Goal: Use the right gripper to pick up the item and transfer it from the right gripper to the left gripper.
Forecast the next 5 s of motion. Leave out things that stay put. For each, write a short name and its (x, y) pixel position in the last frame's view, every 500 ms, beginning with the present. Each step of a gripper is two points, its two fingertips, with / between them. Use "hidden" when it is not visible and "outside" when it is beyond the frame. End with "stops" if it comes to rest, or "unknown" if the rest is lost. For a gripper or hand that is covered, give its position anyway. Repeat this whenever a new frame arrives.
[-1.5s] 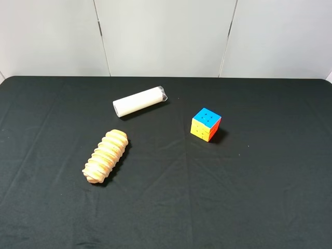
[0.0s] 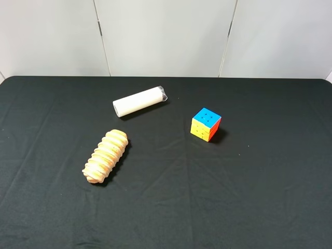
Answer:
Rubik's cube: (206, 125) (206, 125) (206, 125) (206, 125) (206, 125) (206, 125) (206, 125) (206, 125) (206, 125) (209, 123) (208, 106)
right gripper: outside outside (230, 113)/(256, 103) (222, 114)/(245, 104) (209, 116)/(227, 105) (199, 124)/(216, 113) (198, 130)/(215, 116) (197, 136)/(214, 120) (199, 134)/(211, 121) (202, 131)/(214, 119) (200, 112)/(215, 100)

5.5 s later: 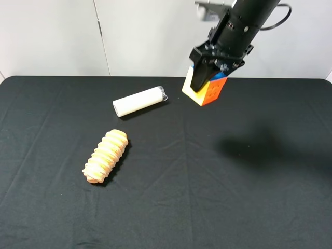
Rubik's cube: (205, 86) (203, 69) (169, 79) (149, 87) (137, 85) (133, 80) (129, 76) (125, 71) (122, 65) (121, 60) (120, 57)
left gripper: outside outside outside outside outside outside outside (41, 113)/(9, 76) (71, 109)/(35, 70) (97, 108)/(59, 64) (116, 98)/(76, 52)
right gripper: (194, 90)/(214, 79) (192, 75)/(213, 62) (158, 87)/(181, 70) (142, 100)/(162, 74) (131, 99)/(152, 71) (124, 92)/(149, 67) (117, 86)/(145, 62) (111, 80)/(143, 58) (107, 73)/(141, 52) (105, 67)/(140, 48) (104, 64)/(140, 46)

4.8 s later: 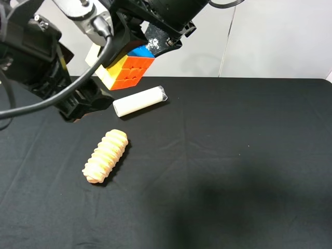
Rubik's cube: (120, 58) (120, 55) (119, 52) (118, 51) (116, 52) (114, 55) stops
left gripper: (110, 104)/(71, 58) (125, 90)/(83, 44) (128, 79)/(92, 39) (126, 75)/(95, 39) (124, 76)/(93, 41) (121, 79)/(90, 44) stops
right gripper: (104, 65)/(140, 46) (104, 63)/(140, 45) (105, 59)/(140, 42) (104, 57)/(142, 41) (104, 39)/(145, 28) (114, 9)/(153, 7) (165, 0)/(202, 5) outside outside outside outside

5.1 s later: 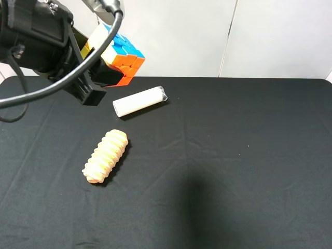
Rubik's cube: (113, 56) (113, 56) (113, 56) (112, 56) (97, 53) (51, 19) (15, 1) (14, 26) (34, 62) (56, 92) (67, 107)
left gripper: (120, 79)/(90, 45) (120, 79)/(90, 45) (120, 79)/(89, 45) (119, 80)/(89, 45) (103, 77)/(74, 41) (53, 35)/(26, 13) (17, 12)/(2, 0) (18, 35)/(0, 19) (41, 68)/(19, 54) (64, 95)/(43, 87) (73, 111)/(54, 105)

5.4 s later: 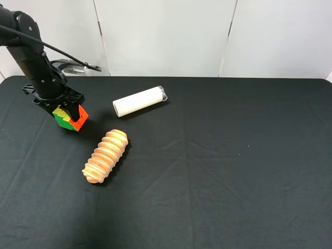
left gripper: (77, 119)/(58, 114) (81, 121)/(54, 114) (81, 117)/(47, 111) (70, 97)/(32, 89) (44, 66)/(0, 56) outside outside outside outside outside outside

